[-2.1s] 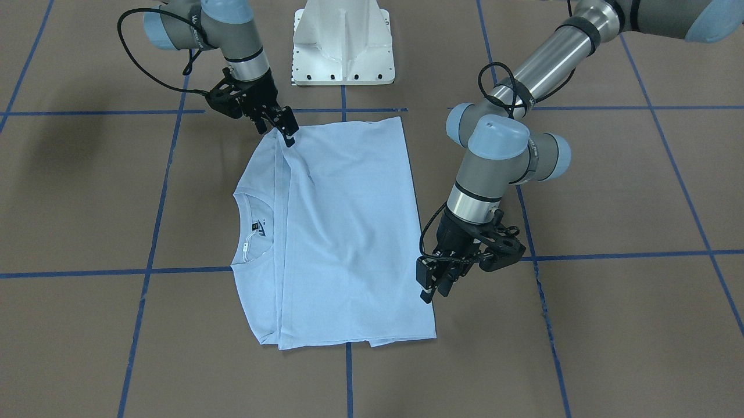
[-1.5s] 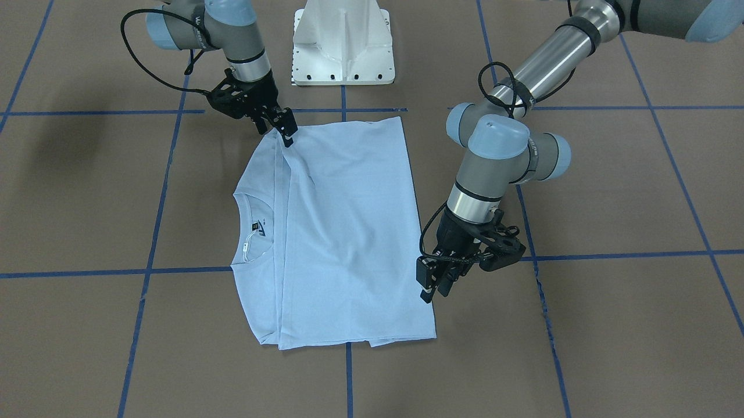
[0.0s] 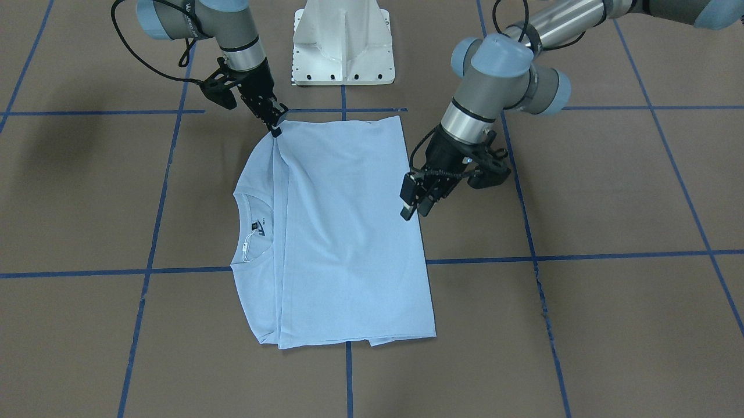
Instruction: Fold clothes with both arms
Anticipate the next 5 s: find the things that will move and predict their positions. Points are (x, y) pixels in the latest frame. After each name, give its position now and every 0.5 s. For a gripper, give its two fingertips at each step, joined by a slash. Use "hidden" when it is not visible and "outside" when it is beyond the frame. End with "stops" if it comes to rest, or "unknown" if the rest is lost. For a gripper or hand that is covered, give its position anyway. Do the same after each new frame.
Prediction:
light blue t-shirt: (336, 233) (335, 233) (333, 232) (332, 231) (332, 231) (332, 231) (332, 231) (332, 230) (332, 229) (332, 226) (329, 218)
robot's left gripper: (421, 214)/(404, 218) (407, 142)/(392, 146) (397, 121)/(383, 125) (396, 117)/(382, 121) (395, 117)/(381, 122) (394, 118)/(382, 122) (394, 116)/(382, 120) (391, 116)/(383, 119) (386, 117)/(386, 117) (391, 104)/(391, 104) (391, 81)/(390, 81)
robot's right gripper: (277, 136)/(276, 136) (271, 135)/(270, 134) (271, 135)/(269, 134) (271, 135)/(270, 134) (271, 135)/(270, 134) (271, 135)/(270, 134) (271, 135)/(270, 134) (272, 134)/(271, 134) (272, 134)/(271, 134) (273, 125)/(272, 124) (266, 102)/(265, 101)

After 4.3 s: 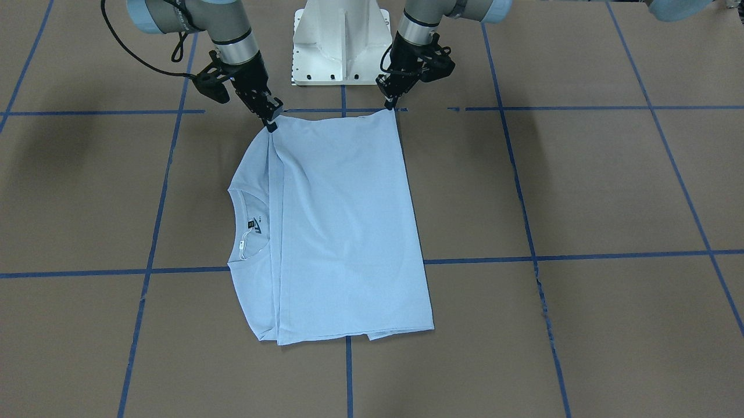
light blue t-shirt: (332, 229) (330, 221) (327, 213) (325, 217) (324, 232) (322, 247) stops
robot's left gripper: (389, 110)/(388, 110) (391, 88)/(391, 88) (395, 96)/(395, 96) (404, 143)/(404, 143) (410, 197)/(409, 197) (420, 265)/(417, 266) (477, 311)/(449, 320) (545, 290)/(503, 289) (705, 266)/(655, 252) outside outside
robot's right gripper: (273, 131)/(272, 130) (270, 108)/(269, 107) (262, 109)/(261, 109) (267, 157)/(266, 157) (271, 221)/(270, 220) (277, 278)/(275, 277) (229, 348)/(201, 339) (117, 358)/(72, 348) outside outside outside

